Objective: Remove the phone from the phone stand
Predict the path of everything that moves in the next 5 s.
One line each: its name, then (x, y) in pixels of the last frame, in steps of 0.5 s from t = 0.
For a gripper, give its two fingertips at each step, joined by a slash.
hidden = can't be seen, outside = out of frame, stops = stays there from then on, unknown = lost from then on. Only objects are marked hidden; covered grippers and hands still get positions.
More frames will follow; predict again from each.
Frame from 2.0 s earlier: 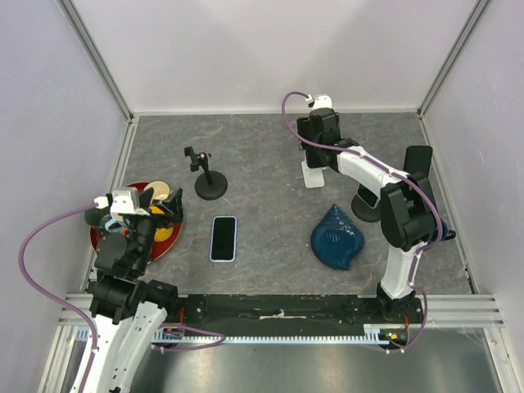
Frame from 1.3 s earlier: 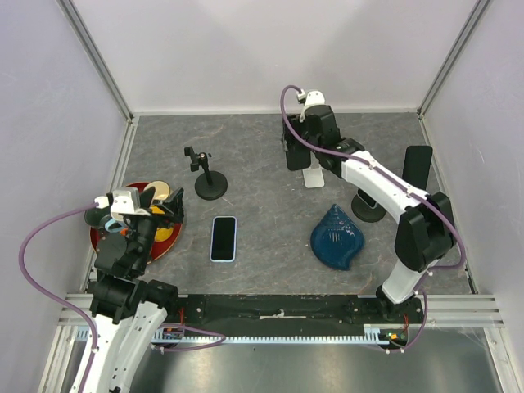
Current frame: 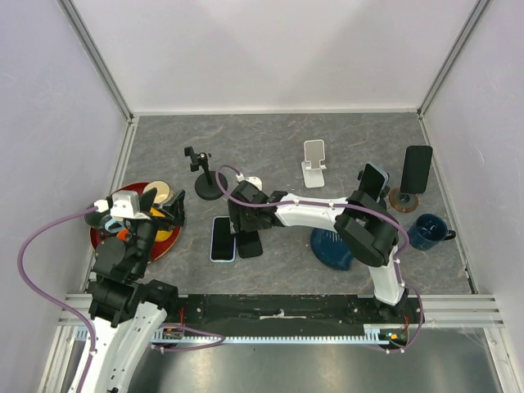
teal-backed phone: (373, 185) (373, 185) (373, 185) (373, 185) (373, 185) (373, 185) (371, 185) (362, 180) (337, 173) (304, 178) (288, 184)
black round-base clamp stand: (371, 198) (371, 198) (371, 198) (371, 198) (371, 198) (371, 198) (371, 200) (365, 196) (341, 188) (310, 191) (297, 198)
robot's left gripper: (157, 187)/(182, 189) (157, 187)/(182, 189) (157, 187)/(182, 189) (157, 187)/(182, 189) (159, 187)/(184, 190) (163, 187)/(187, 191) (163, 187)/(188, 191) (164, 187)/(189, 190) (172, 187)/(195, 191) (191, 189)/(213, 196) (211, 190)/(230, 198)
robot's right gripper: (234, 229)/(255, 226) (241, 228)/(263, 226) (241, 229)/(266, 226) (243, 209)/(269, 200) (323, 149)/(355, 147) (367, 164)/(397, 167) (365, 176)/(381, 177) (370, 173)/(373, 173) (337, 164)/(340, 163) (300, 174)/(303, 173) (284, 181)/(289, 179)

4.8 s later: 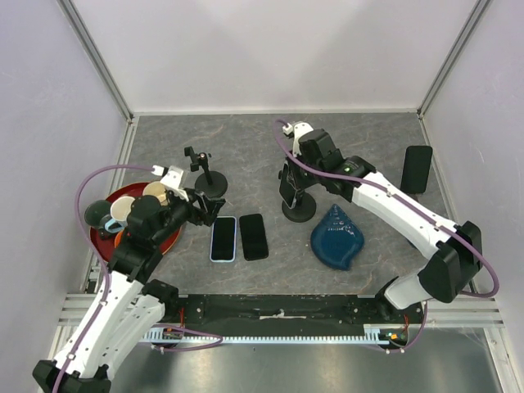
teal-backed phone: (288, 184) (288, 184) (290, 185) hidden hidden hidden hidden hidden hidden hidden (277, 185)
black round-base clamp stand: (297, 197) (298, 198) (299, 199) (299, 199) (302, 199) (301, 201) (297, 204) (292, 207) stops
robot's left gripper: (204, 190)/(224, 199) (236, 196)/(255, 206) (262, 190)/(288, 199) (283, 176)/(310, 184) (287, 177)/(302, 181) (292, 178)/(295, 180) (289, 181)/(292, 183) (289, 184)/(292, 185) (286, 184)/(289, 185) (282, 186)/(285, 187) (274, 183)/(277, 184)
robot's right gripper: (289, 179)/(291, 178) (273, 185)/(293, 177) (324, 155)/(355, 153) (337, 174)/(363, 178) (324, 183)/(348, 183) (300, 198)/(321, 190) (288, 205)/(305, 197) (289, 202)/(295, 199) (286, 203)/(289, 201) stops

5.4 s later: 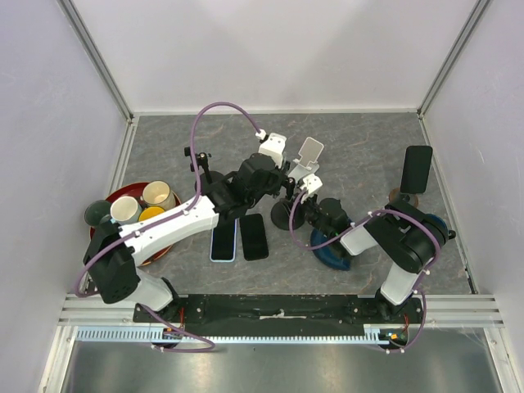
teal-backed phone: (278, 178) (276, 174) (269, 175) (275, 183) (278, 187) (281, 186) (284, 183) (282, 183) (276, 189) (257, 195) (220, 197)
black round-base clamp stand: (287, 202) (284, 201) (283, 205) (282, 210) (284, 213) (286, 214) (289, 211) (291, 212) (290, 212) (290, 210) (276, 188)
robot's left gripper: (276, 172)/(279, 173) (274, 166)/(277, 168) (263, 169)/(266, 171) (268, 177)/(270, 179) (277, 189)/(280, 191) (278, 189)/(280, 191) (285, 183)/(287, 185) (278, 178)/(280, 180) (274, 177)/(276, 179) (254, 185)/(256, 187) (210, 189)/(213, 190)
robot's right gripper: (280, 200)/(284, 197) (278, 198)/(281, 196) (273, 205)/(276, 202) (273, 210)/(276, 206) (271, 213)/(282, 199) (277, 206)/(282, 200) (281, 203)/(287, 197) (281, 204)/(286, 198) (281, 205)/(286, 198) (282, 203)/(288, 197) (272, 180)/(278, 175)

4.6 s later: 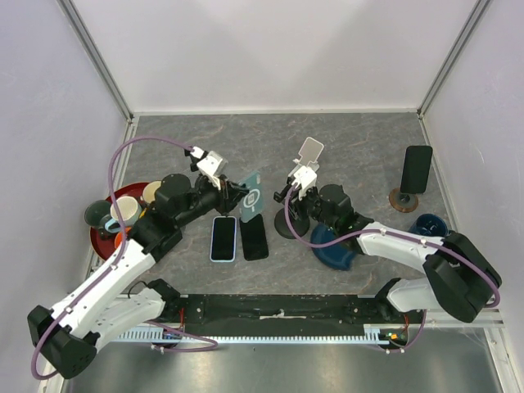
teal-backed phone: (251, 197) (208, 197) (210, 205) (213, 206) (217, 201) (223, 199) (226, 203) (235, 204) (283, 194) (279, 223) (266, 229)
black round-base clamp stand: (291, 210) (270, 180) (252, 166) stops
robot's left gripper: (245, 187)/(247, 189) (203, 190)/(206, 191) (204, 198)/(207, 199) (208, 199)/(211, 200) (207, 192)/(209, 191) (210, 193)/(212, 191) (214, 195)/(216, 194) (200, 188)/(218, 178) (179, 163)/(208, 166) (180, 168)/(210, 173) (177, 167)/(206, 171)
robot's right gripper: (284, 200)/(290, 194) (262, 169)/(268, 164) (240, 156)/(246, 150) (241, 156)/(259, 138) (237, 212)/(254, 186) (225, 230)/(241, 208) (232, 208)/(235, 206) (241, 211)/(242, 210) (285, 204)/(287, 203) (281, 233)/(282, 233) (261, 239)/(262, 239)

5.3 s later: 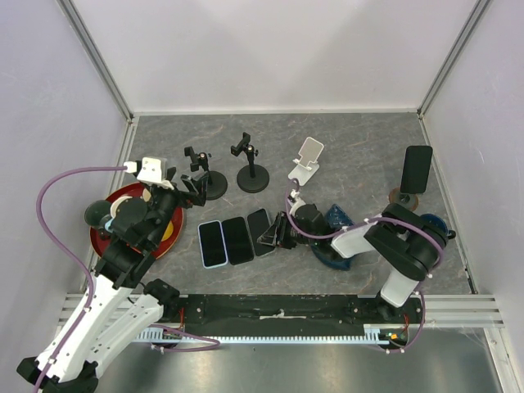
black phone: (417, 170) (417, 170) (417, 170) (417, 170) (417, 170) (417, 170) (415, 168) (393, 152) (342, 159) (302, 200) (291, 221)
robot's left gripper: (177, 167)/(206, 171) (176, 168)/(206, 172) (157, 183)/(187, 186) (152, 197)/(181, 200) (151, 199)/(179, 203) (154, 199)/(182, 204) (155, 199)/(183, 205) (156, 200)/(184, 205) (158, 199)/(185, 204) stops
robot's right gripper: (258, 240)/(266, 242) (262, 240)/(281, 240) (295, 192)/(322, 189) (387, 150)/(416, 159) (406, 143)/(435, 150) (402, 156)/(430, 159) (402, 159)/(427, 161) (401, 146)/(428, 147) (332, 146)/(356, 143) (283, 199)/(304, 193) (277, 215)/(298, 210)

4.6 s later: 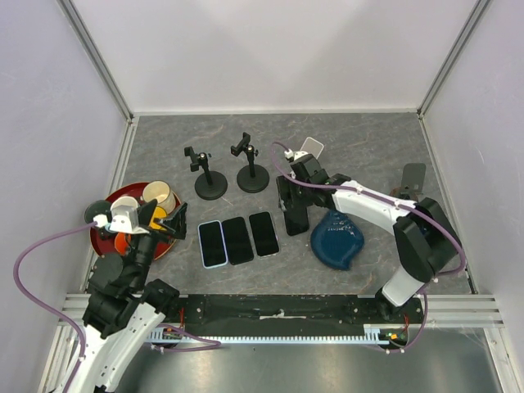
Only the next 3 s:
black phone: (294, 212) (290, 225) stops
robot's left gripper: (157, 198)/(184, 201) (158, 198)/(185, 200) (159, 197)/(186, 200) (158, 197)/(186, 198) (154, 196)/(182, 194) (121, 201)/(151, 193) (120, 202)/(149, 192)
robot's right gripper: (281, 205)/(303, 200) (276, 219)/(297, 214) (277, 219)/(299, 215) (274, 215)/(299, 210) (285, 188)/(312, 184) (381, 148)/(414, 160) (398, 153)/(433, 165)

